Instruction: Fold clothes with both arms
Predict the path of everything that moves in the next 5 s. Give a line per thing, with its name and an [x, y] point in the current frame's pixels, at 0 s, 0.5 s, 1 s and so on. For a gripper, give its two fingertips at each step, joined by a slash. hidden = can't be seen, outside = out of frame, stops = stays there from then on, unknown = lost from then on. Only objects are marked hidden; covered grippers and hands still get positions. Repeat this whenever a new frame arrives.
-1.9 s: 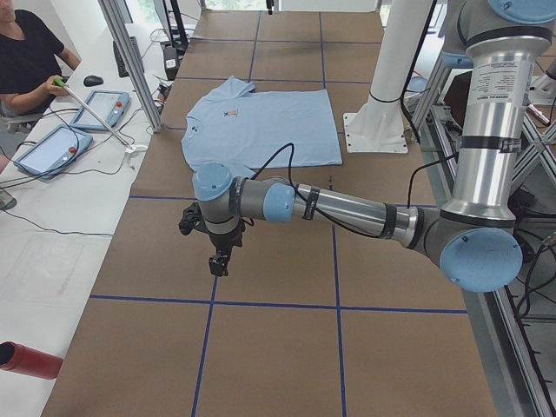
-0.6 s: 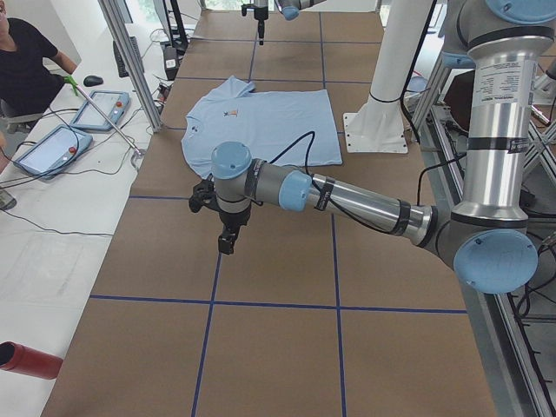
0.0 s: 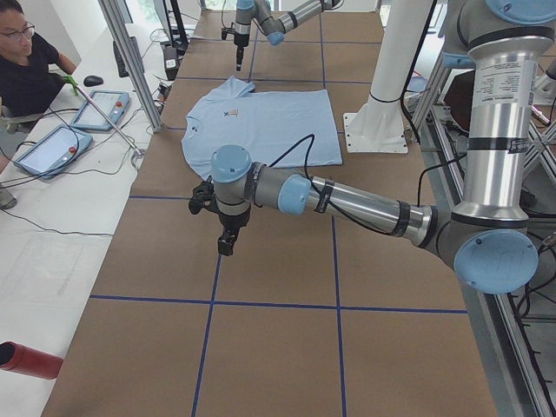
robot's left gripper: [229, 252]/[242, 227] [229, 253]/[242, 227] [229, 253]/[242, 227] [229, 252]/[242, 227] [229, 251]/[242, 225] [228, 249]/[241, 223] [224, 241]/[238, 216] [220, 205]/[230, 182] [219, 185]/[223, 165] [216, 195]/[219, 178] [217, 198]/[219, 184]
robot's right gripper: [240, 70]/[241, 64] [233, 77]/[234, 70] [233, 81]/[234, 74] [235, 79]/[235, 78] [232, 80]/[232, 80] [231, 102]/[231, 102] [229, 110]/[230, 108] [233, 101]/[236, 96] [238, 80]/[242, 76] [246, 70]/[248, 65] [248, 69]/[249, 64]

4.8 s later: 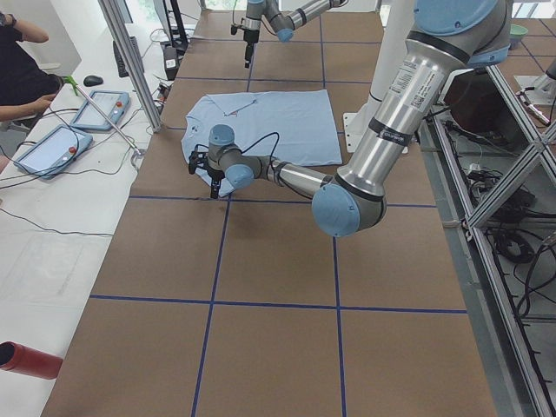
robot's left gripper: [215, 198]/[218, 183] [218, 197]/[220, 185] [221, 195]/[222, 189] [222, 192]/[222, 192] [222, 186]/[222, 186] [227, 163]/[227, 163] [233, 149]/[233, 149] [227, 144]/[227, 143] [229, 141]/[228, 134] [247, 135]/[247, 117] [259, 135]/[259, 116]
robot's right gripper: [248, 69]/[249, 64] [247, 69]/[249, 64] [247, 69]/[249, 64] [248, 69]/[249, 65] [248, 69]/[249, 65] [248, 69]/[250, 65] [248, 70]/[249, 65] [248, 71]/[249, 66] [248, 72]/[250, 67] [264, 81]/[268, 77] [298, 86]/[303, 82]

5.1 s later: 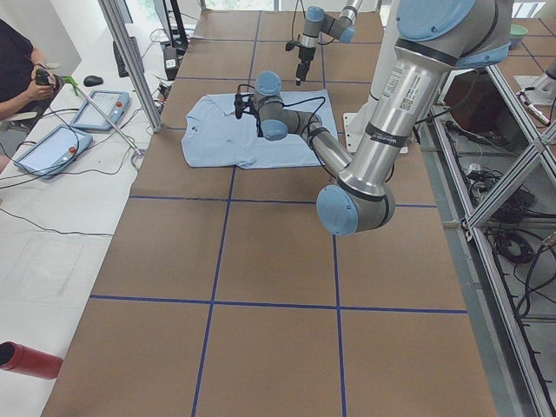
robot's left gripper: [259, 135]/[259, 116] [260, 139]/[259, 120] [261, 140]/[260, 122] [261, 141]/[260, 123] [261, 142]/[260, 123] [261, 142]/[260, 123] [280, 136]/[277, 118] [315, 149]/[311, 133] [334, 158]/[329, 145] [339, 167]/[335, 155] [343, 168]/[338, 158]
robot's right gripper: [303, 87]/[307, 82] [316, 91]/[321, 85] [322, 93]/[326, 88] [324, 94]/[328, 89] [325, 95]/[329, 90] [327, 93]/[327, 93] [326, 89]/[326, 89] [330, 88]/[330, 88] [334, 88]/[334, 88] stops

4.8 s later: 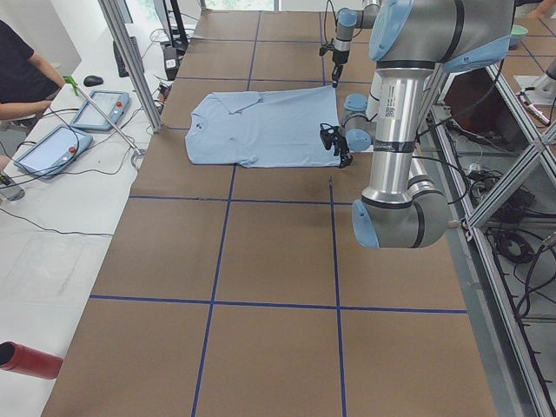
light blue T-shirt: [265, 128] [266, 126] [266, 125] [261, 126] [250, 128] [238, 129] [234, 129] stops
robot's left gripper: [341, 168]/[336, 157] [343, 165]/[341, 161] [344, 150]/[344, 150] [327, 133]/[327, 133] [271, 140]/[271, 140] [232, 150]/[232, 150] [212, 151]/[212, 151] [206, 158]/[206, 158] [205, 161]/[205, 160] [202, 158]/[202, 150] [206, 158]/[206, 151]
robot's right gripper: [335, 88]/[335, 88] [335, 88]/[335, 88] [335, 86]/[335, 86] [322, 78]/[322, 77] [279, 81]/[279, 81] [238, 81]/[238, 81] [224, 85]/[224, 85] [222, 87]/[222, 86] [221, 88]/[221, 88] [229, 85]/[232, 82] [254, 88]/[261, 85]

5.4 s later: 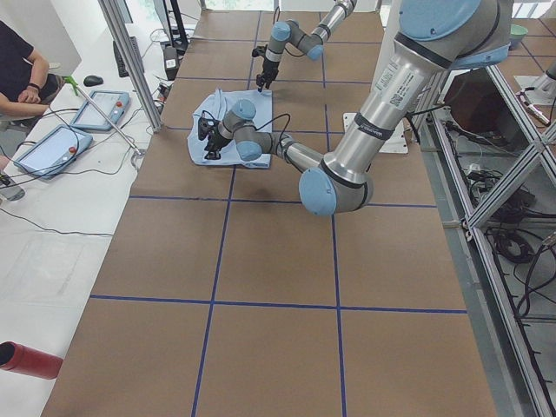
light blue T-shirt: [232, 129] [232, 129] [234, 127] [240, 124] [247, 120] [271, 114] [299, 106] [301, 106] [301, 106] [301, 106] [290, 112]
robot's left gripper: [206, 159]/[206, 151] [207, 158]/[207, 150] [207, 158]/[206, 150] [207, 158]/[207, 150] [209, 150]/[209, 142] [227, 138]/[227, 128] [249, 133]/[247, 120] [286, 137]/[282, 126] [293, 148]/[290, 139] [291, 148]/[290, 146] [272, 149]/[272, 149]
robot's right gripper: [260, 92]/[266, 89] [263, 94]/[270, 90] [269, 93]/[271, 92] [272, 91]/[272, 91] [292, 82]/[292, 82] [347, 80]/[347, 80] [352, 83]/[354, 80] [316, 72]/[325, 68] [297, 69]/[306, 66] stops

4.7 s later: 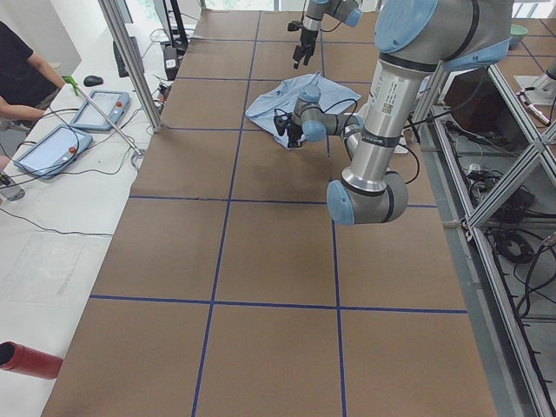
light blue T-shirt: [301, 106] [283, 115] [266, 124] [263, 125] [259, 126] stops
robot's left gripper: [288, 147]/[288, 147] [256, 147]/[256, 146] [209, 138]/[209, 138] [200, 136]/[200, 135] [213, 132]/[210, 122] [227, 131]/[225, 121] [228, 131]/[226, 121] [229, 130]/[226, 119] [229, 129]/[227, 118] [230, 126]/[227, 115] [231, 124]/[228, 113]
robot's right gripper: [296, 70]/[305, 66] [295, 70]/[304, 67] [295, 71]/[304, 68] [291, 78]/[300, 76] [289, 88]/[297, 86] [290, 104]/[294, 96] [295, 115]/[294, 103] [301, 117]/[297, 104] [301, 115]/[296, 103] [300, 99]/[294, 87] [296, 86]/[289, 74]

